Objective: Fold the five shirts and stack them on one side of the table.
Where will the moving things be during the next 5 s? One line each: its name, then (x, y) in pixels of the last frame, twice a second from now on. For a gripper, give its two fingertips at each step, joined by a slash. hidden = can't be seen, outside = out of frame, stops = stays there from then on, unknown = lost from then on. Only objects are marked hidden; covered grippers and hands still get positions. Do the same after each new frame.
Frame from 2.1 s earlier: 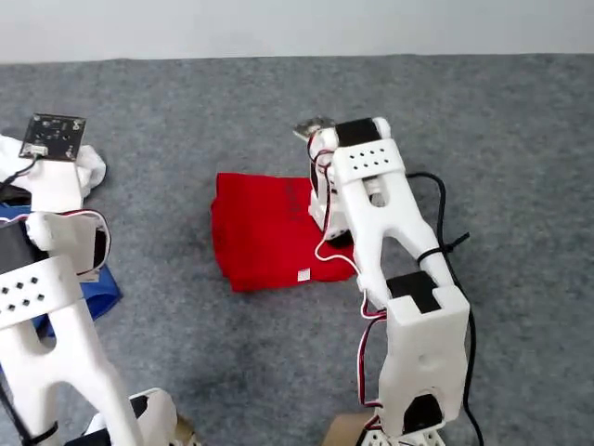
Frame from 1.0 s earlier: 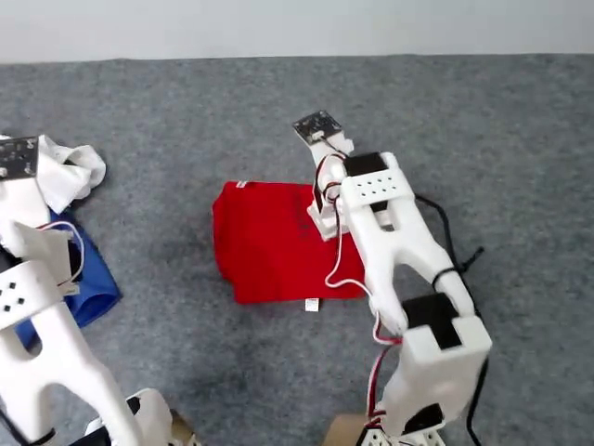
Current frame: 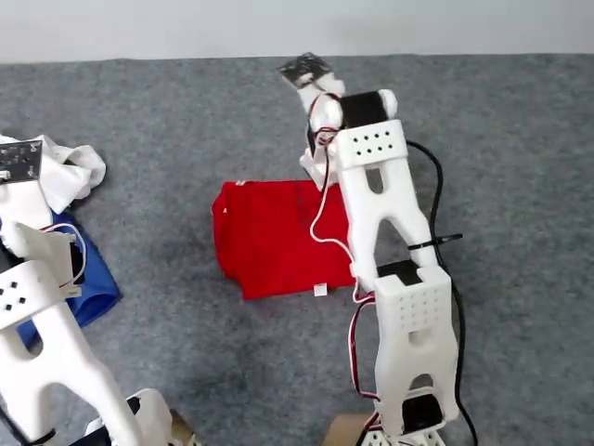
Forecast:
red shirt: (288, 237) (288, 237) (289, 237) (289, 237) (289, 237) (289, 237) (285, 230) (281, 224) stops
left gripper: (44, 256)/(60, 254) (54, 255)/(71, 254) (65, 255)/(82, 255) (39, 256)/(56, 254) (39, 256)/(56, 254) (40, 259)/(57, 256) stops
right gripper: (336, 186)/(348, 180) (299, 198)/(305, 184) (262, 210)/(262, 188) (243, 207)/(243, 182) (239, 203)/(239, 189) (241, 199)/(241, 189) (240, 180)/(240, 172) (239, 172)/(239, 164) (242, 184)/(245, 165) (233, 225)/(237, 208) (225, 266)/(228, 251)

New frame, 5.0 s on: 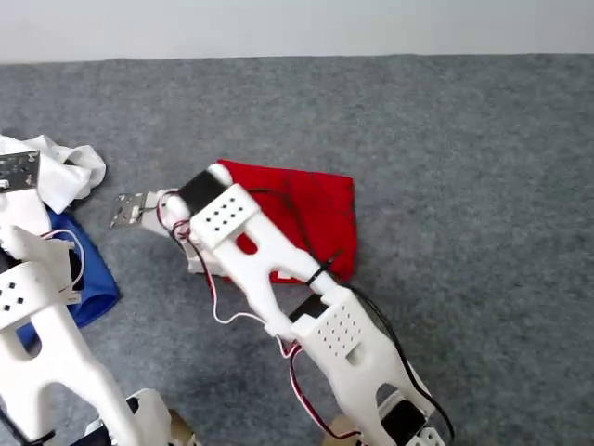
right gripper: (225, 266)/(228, 251) (243, 244)/(247, 230) (237, 263)/(240, 252) (278, 247)/(285, 237) (318, 232)/(329, 223) (337, 261)/(348, 254) (346, 263)/(356, 257) (342, 224)/(353, 219) (334, 200)/(347, 197) (329, 199)/(346, 197) (325, 243)/(355, 243)

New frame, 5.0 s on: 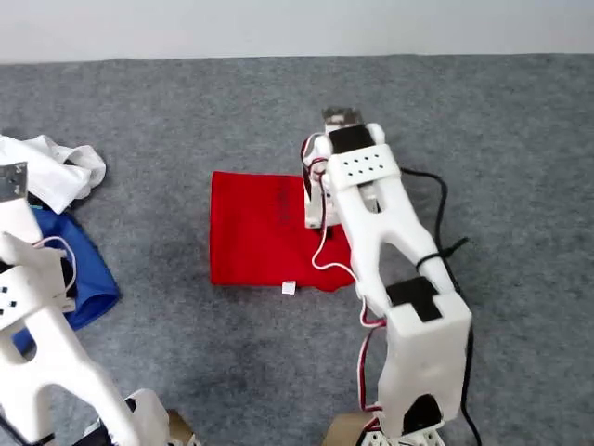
red shirt: (283, 230) (278, 233) (292, 229) (307, 225) (321, 220) (329, 217) (335, 214) stops
right gripper: (325, 243)/(355, 243) (318, 263)/(358, 258) (340, 249)/(374, 238) (361, 235)/(389, 219) (382, 221)/(405, 199) (392, 215)/(413, 194) (394, 210)/(416, 192) (370, 207)/(400, 207) (345, 205)/(384, 222) (339, 219)/(382, 239) (338, 230)/(381, 247)

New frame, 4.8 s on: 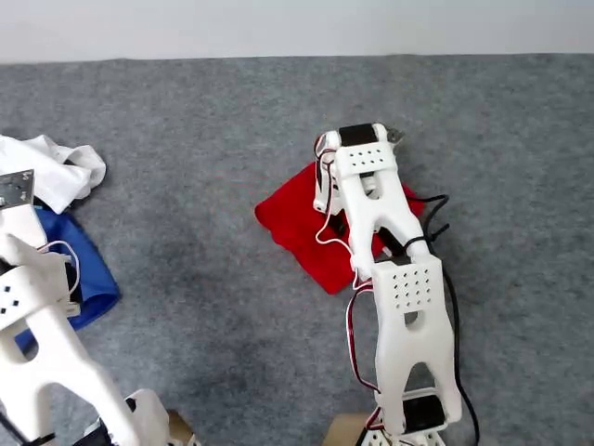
red shirt: (338, 216) (338, 214) (338, 213) (403, 230) (468, 247) (533, 264) (550, 269) (567, 275) stops
right gripper: (338, 230)/(383, 249) (338, 230)/(376, 244) (339, 230)/(369, 240) (420, 244)/(444, 254) (501, 258)/(518, 268) (583, 271)/(592, 282) outside outside outside (538, 270)/(567, 278) (504, 254)/(533, 259)

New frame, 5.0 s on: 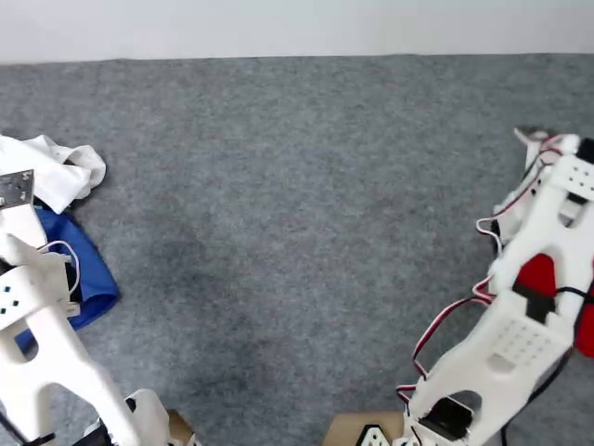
blue printed shirt: (42, 279) (42, 279) (42, 279) (43, 278) (45, 277) (46, 265) (48, 253) (193, 236) (232, 236) (201, 239) (159, 247)
left gripper: (39, 276)/(56, 273) (44, 278)/(71, 285) (50, 286)/(89, 301) (60, 286)/(94, 297) (89, 284)/(110, 291) (106, 226)/(122, 230) (123, 167)/(135, 170) (272, 136)/(281, 143) (306, 126)/(314, 134) (175, 125)/(185, 130) (45, 125)/(56, 126)
right gripper: (504, 254)/(533, 259) (489, 245)/(512, 245) (484, 278)/(504, 277) (497, 284)/(515, 285) (497, 284)/(515, 285) (497, 282)/(516, 283) (498, 280)/(517, 281) (489, 289)/(506, 286) (478, 287)/(495, 281) (452, 284)/(467, 276) (416, 280)/(430, 271)

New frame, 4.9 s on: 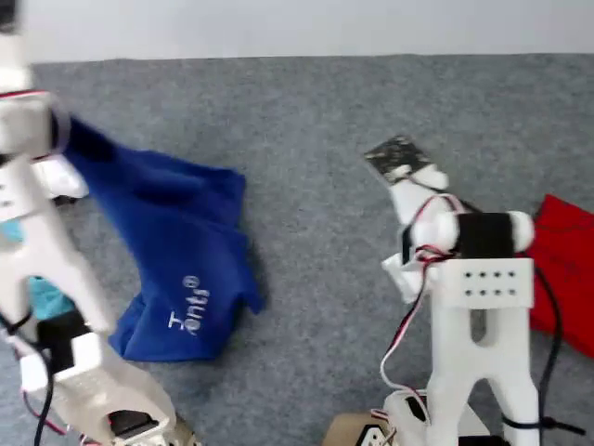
blue printed shirt: (169, 242) (124, 266) (104, 271) (104, 271) (104, 271) (104, 271) (104, 271) (105, 269) (117, 263) (149, 250) (172, 244)
right gripper: (427, 282)/(441, 273) (370, 269)/(382, 259) (302, 247)/(312, 235) (251, 249)/(266, 237) (200, 250)/(220, 239) (163, 261)/(185, 250) (161, 269)/(173, 263) (162, 245)/(171, 240) (188, 203)/(198, 200) (237, 160)/(247, 156) (256, 157)/(266, 151)

